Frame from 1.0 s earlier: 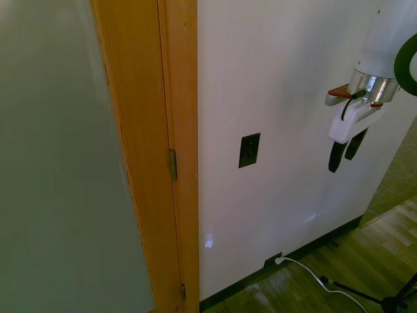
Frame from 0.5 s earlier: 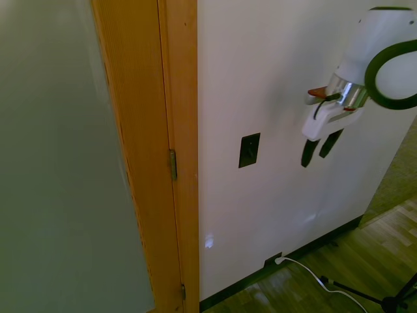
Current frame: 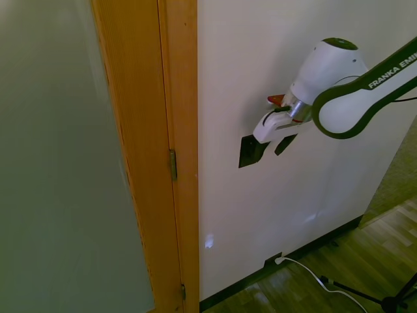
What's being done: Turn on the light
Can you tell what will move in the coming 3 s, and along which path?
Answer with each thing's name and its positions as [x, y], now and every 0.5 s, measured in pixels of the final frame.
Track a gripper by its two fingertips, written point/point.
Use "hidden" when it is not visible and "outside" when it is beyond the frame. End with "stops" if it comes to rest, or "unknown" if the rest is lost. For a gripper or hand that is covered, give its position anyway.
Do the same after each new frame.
white gripper with black fingers: [255, 161]/[277, 155] [244, 158]/[266, 153] [243, 161]/[259, 157] [246, 163]/[256, 160] [249, 159]/[254, 158] [250, 155]/[253, 155] [252, 154]/[254, 154]

